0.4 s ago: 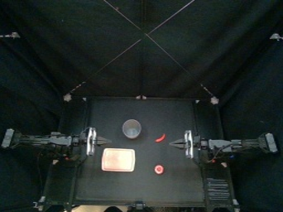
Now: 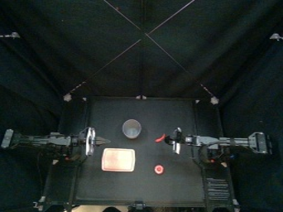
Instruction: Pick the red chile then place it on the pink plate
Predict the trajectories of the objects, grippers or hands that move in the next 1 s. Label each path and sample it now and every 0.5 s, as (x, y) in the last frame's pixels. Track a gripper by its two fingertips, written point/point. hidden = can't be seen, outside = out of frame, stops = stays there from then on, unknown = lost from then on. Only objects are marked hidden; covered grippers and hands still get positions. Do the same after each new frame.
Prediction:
right gripper: (166, 142)/(166, 139) (156, 144)/(157, 134) (156, 146)/(155, 135)

